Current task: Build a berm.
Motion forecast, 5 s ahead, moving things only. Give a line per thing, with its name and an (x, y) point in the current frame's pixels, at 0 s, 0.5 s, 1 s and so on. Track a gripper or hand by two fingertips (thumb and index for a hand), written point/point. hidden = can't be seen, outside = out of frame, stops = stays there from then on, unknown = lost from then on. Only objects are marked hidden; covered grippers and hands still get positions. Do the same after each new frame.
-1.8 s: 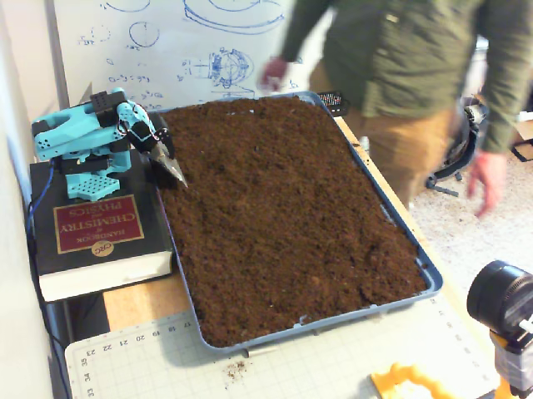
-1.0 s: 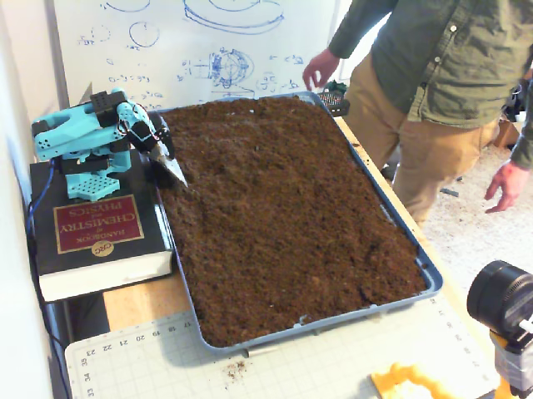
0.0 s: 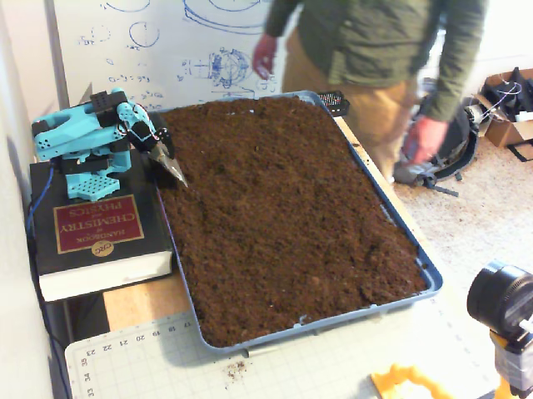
hand on the left: (271, 75)/(265, 80) (236, 90)/(229, 94) (242, 96)/(233, 101) (242, 100)/(233, 105) (242, 104)/(232, 109) (244, 107)/(234, 112) (243, 104)/(232, 109) (241, 102)/(229, 107) (242, 105)/(231, 110) (228, 107)/(213, 110) (210, 101)/(193, 102)
hand on the right: (406, 155)/(409, 165) (409, 122)/(411, 132) (410, 154)/(411, 168) (411, 160)/(412, 172) (413, 149)/(415, 158) (416, 148)/(417, 158) (421, 161)/(421, 172) (425, 174)/(425, 186) (428, 171)/(428, 182) (437, 163)/(445, 175) (441, 155)/(456, 168)

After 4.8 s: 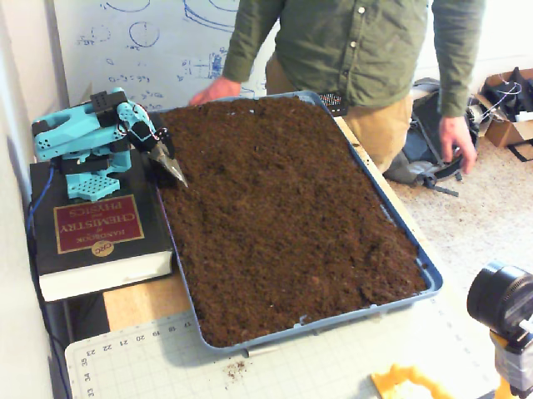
white scraper blade: (170, 165) (170, 165) (170, 165) (170, 165) (170, 165) (171, 164) (175, 140) (174, 126) (172, 126) (173, 135) (174, 144)
robot gripper: (173, 159)/(169, 162) (173, 159)/(169, 162) (173, 159)/(169, 162) (173, 159)/(169, 162) (174, 158)/(169, 162) (174, 157)/(170, 161) (178, 134)/(173, 137) (178, 122)/(173, 123) (177, 124)/(171, 124) (178, 133)/(173, 133) (180, 142)/(174, 141)
hand on the left: (208, 105)/(190, 105) (212, 95)/(197, 98) (217, 86)/(205, 91) (223, 79)/(214, 85) (233, 83)/(227, 88) (241, 88)/(236, 94) stops
hand on the right: (447, 160)/(465, 173) (431, 147)/(444, 161) (414, 134)/(423, 149) (401, 123)/(406, 136) (403, 128)/(406, 140) (404, 141)/(407, 154) (399, 145)/(401, 157) (398, 146)/(399, 157) (401, 145)/(401, 157) (403, 145)/(403, 156) (405, 145)/(406, 155)

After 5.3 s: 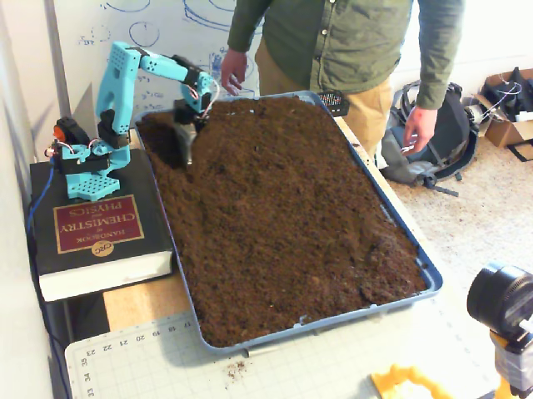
white scraper blade: (186, 144) (209, 146) (217, 148) (239, 138) (257, 131) (213, 132) (186, 158) (195, 166) (205, 172) (222, 169) (253, 154)
robot gripper: (192, 143)/(186, 142) (215, 145)/(209, 145) (224, 146)/(218, 146) (245, 135)/(239, 136) (261, 126)/(257, 129) (219, 130)/(213, 130) (194, 159)/(189, 155) (202, 166)/(197, 164) (212, 172)/(206, 169) (229, 168)/(223, 166) (260, 152)/(254, 152)

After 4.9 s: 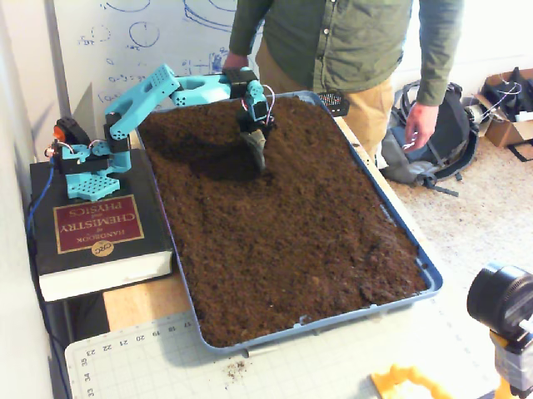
white scraper blade: (257, 151) (241, 163) (225, 174) (212, 187) (215, 198) (228, 199) (251, 189) (273, 167) (246, 163) (220, 185) (221, 202)
robot gripper: (263, 150)/(257, 150) (247, 161)/(241, 161) (231, 173)/(225, 172) (218, 187)/(212, 185) (222, 198)/(216, 196) (234, 199)/(228, 197) (257, 187)/(251, 187) (278, 162)/(272, 164) (250, 159)/(244, 160) (225, 182)/(219, 181) (226, 199)/(220, 198)

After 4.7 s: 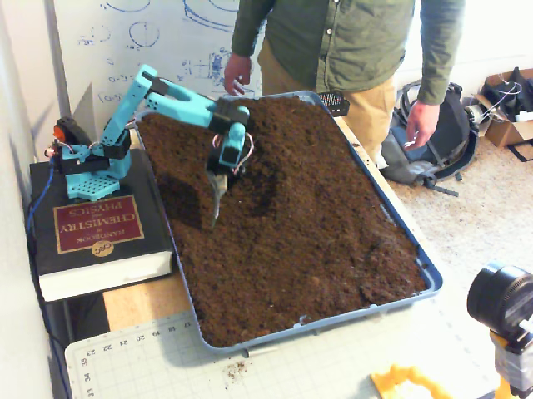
white scraper blade: (218, 195) (222, 206) (226, 216) (229, 221) (240, 217) (270, 202) (272, 182) (283, 152) (312, 153) (325, 176) (326, 189)
robot gripper: (223, 193)/(217, 192) (227, 204)/(222, 203) (232, 214)/(226, 213) (235, 219)/(229, 219) (246, 215)/(240, 216) (277, 197)/(271, 199) (277, 178)/(271, 179) (288, 148)/(283, 150) (318, 150)/(313, 152) (331, 175)/(326, 177) (333, 188)/(329, 191)
hand on the left: (248, 84)/(243, 94) (248, 85)/(243, 94) (248, 85)/(243, 95) (249, 86)/(245, 96) (259, 89)/(253, 97) (308, 108)/(297, 113) (386, 143)/(371, 150) outside outside outside outside
hand on the right: (407, 140)/(406, 150) (406, 140)/(405, 150) (405, 139)/(404, 149) (404, 138)/(404, 148) (417, 136)/(417, 147) (461, 143)/(463, 153) outside outside outside outside outside

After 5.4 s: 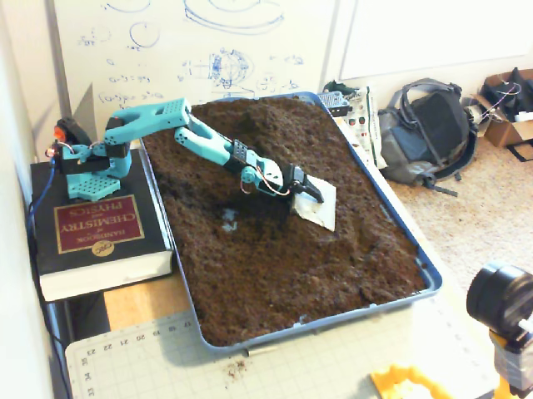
white scraper blade: (316, 202) (306, 201) (294, 200) (287, 190) (314, 152) (328, 137) (318, 158) (311, 169) (306, 170) (299, 171) (289, 173)
robot gripper: (321, 200)/(317, 203) (311, 200)/(307, 202) (299, 199)/(294, 201) (293, 189)/(288, 190) (318, 150)/(314, 153) (332, 134)/(328, 137) (321, 155)/(318, 158) (314, 166)/(311, 169) (310, 167)/(306, 170) (303, 168)/(299, 171) (294, 169)/(289, 172)

